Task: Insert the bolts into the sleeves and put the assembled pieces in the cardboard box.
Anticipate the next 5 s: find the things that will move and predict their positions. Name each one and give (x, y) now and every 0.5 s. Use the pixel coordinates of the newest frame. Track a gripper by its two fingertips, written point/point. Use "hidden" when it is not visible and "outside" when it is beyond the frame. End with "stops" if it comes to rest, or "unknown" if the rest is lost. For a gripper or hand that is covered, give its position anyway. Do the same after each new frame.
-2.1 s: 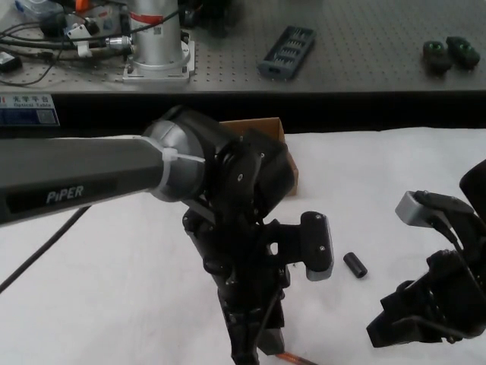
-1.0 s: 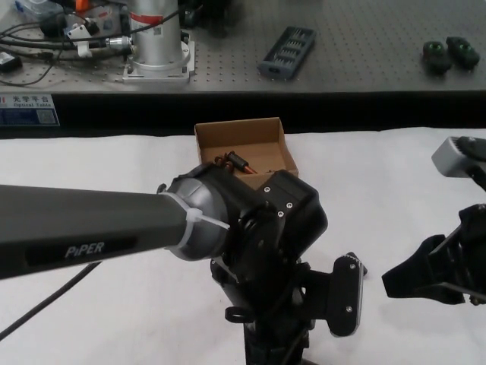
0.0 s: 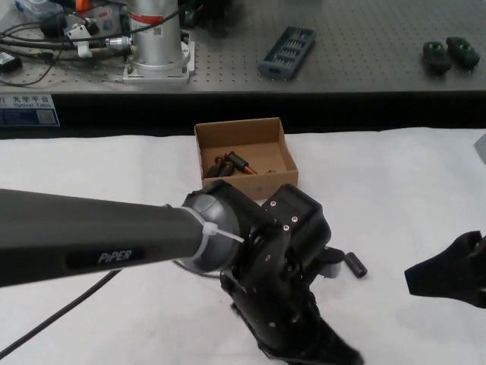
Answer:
robot's left gripper: outside outside outside outside outside outside outside/(393, 356) (350, 341)/(377, 325) (235, 273)/(255, 269) (215, 246)/(238, 238) (206, 223)/(220, 216)
robot's right gripper: (420, 276)/(437, 274) (426, 270)/(443, 269) (425, 271)/(442, 269) (425, 271)/(442, 269) (425, 270)/(442, 269) (448, 228)/(465, 227) (453, 241)/(471, 240) outside outside outside outside

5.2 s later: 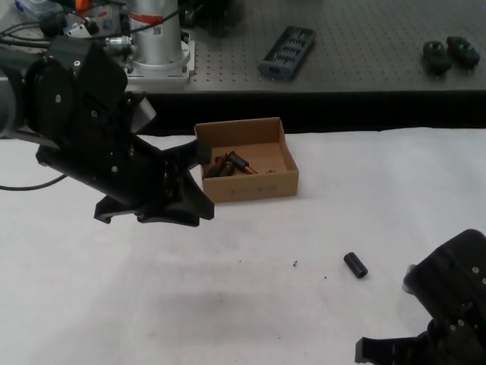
black cylindrical sleeve: (355, 265) (355, 265) (355, 265) (355, 265) (355, 265) (355, 265) (355, 265) (354, 266) (341, 271) (321, 280) (301, 289)
robot's left gripper: (201, 218)/(212, 211) (199, 217)/(210, 210) (245, 201)/(256, 195) (291, 221)/(301, 213) (357, 260)/(367, 252) (375, 259)/(385, 252) (373, 265)/(383, 257) (372, 253)/(382, 246) (353, 259)/(363, 252) (347, 280)/(358, 274) (311, 276)/(322, 270)
robot's right gripper: outside outside (417, 306)/(423, 306) outside outside outside outside outside outside outside outside

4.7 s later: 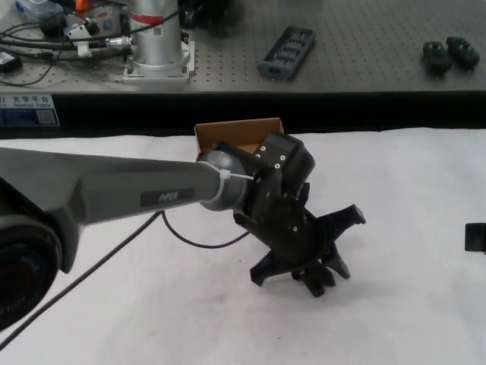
copper bolt: hidden (484, 240) (483, 235) (481, 230) (480, 227) hidden hidden hidden hidden hidden hidden
black cylindrical sleeve: (313, 284) (294, 292) (286, 295) (286, 295) (286, 295) (286, 295) (286, 295) (286, 295) (286, 296) (286, 296) (285, 269)
robot's left gripper: (341, 281)/(352, 275) (302, 273)/(313, 267) (271, 216)/(279, 212) (277, 231)/(285, 226) (259, 252)/(275, 243) (266, 256)/(287, 244) (281, 288)/(301, 276) (277, 298)/(297, 286) (282, 303)/(301, 291) (285, 302)/(296, 295) (287, 307)/(298, 300)
robot's right gripper: outside outside outside (484, 215)/outside (482, 208)/outside outside outside outside outside stops

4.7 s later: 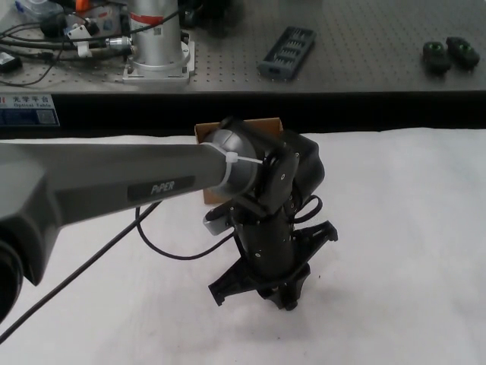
copper bolt: hidden hidden hidden (462, 157) (356, 179) (290, 242) (271, 257) (272, 266) (271, 273) stops
black cylindrical sleeve: (286, 297) (283, 250) (280, 204) (266, 183) (215, 259) (206, 317) (232, 329) (256, 330) (269, 329) (273, 324) (275, 319)
robot's left gripper: (284, 305)/(296, 298) (290, 298)/(303, 294) (307, 221)/(320, 221) (263, 180)/(277, 182) (209, 261)/(222, 267) (195, 321)/(207, 328) (230, 338)/(240, 346) (252, 328)/(261, 339) (264, 330)/(272, 342) (266, 329)/(274, 339) (269, 319)/(278, 326)
robot's right gripper: outside outside outside (471, 129)/(477, 130) (335, 167)/(338, 167) (288, 239)/(291, 239) (266, 244)/(269, 243) (269, 254)/(271, 253) (267, 260)/(270, 259) stops

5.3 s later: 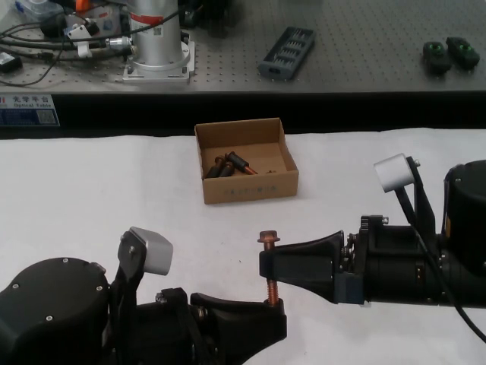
copper bolt: (271, 272) (271, 272) (270, 272) (263, 276) (252, 264) (246, 221) (239, 178) (231, 157) (221, 159) (222, 167) (221, 166)
black cylindrical sleeve: (275, 316) (271, 315) (273, 311) (266, 294) (251, 255) (245, 213) (240, 171) (232, 149) (222, 154) (222, 166) (222, 166)
robot's left gripper: (269, 316)/(277, 323) (264, 311)/(272, 320) (270, 302)/(279, 310) (262, 296)/(270, 303) (246, 256)/(254, 261) (261, 175)/(270, 178) (240, 130)/(249, 130) (231, 149)/(240, 149) (222, 156)/(231, 156) (224, 153)/(244, 153) (212, 48)/(235, 50)
robot's right gripper: (266, 263)/(268, 262) (267, 267)/(269, 265) (267, 262)/(269, 260) (262, 275)/(264, 273) (290, 205)/(306, 201) (403, 178)/(416, 172) (484, 243)/outside (484, 266)/outside (484, 268)/outside outside (477, 215)/outside

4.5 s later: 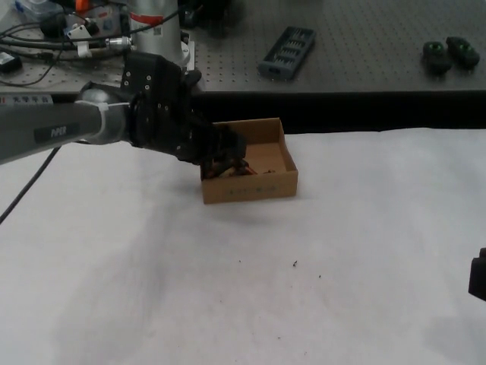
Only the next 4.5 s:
robot's left gripper: (224, 153)/(244, 153) (212, 48)/(235, 50) outside (33, 257)/(64, 262) (47, 310)/(63, 312) (57, 315)/(68, 316) stops
robot's right gripper: outside (477, 215)/outside (458, 160)/(469, 157) (446, 254)/(450, 253) (465, 271)/(470, 270) (470, 263)/(474, 263) stops

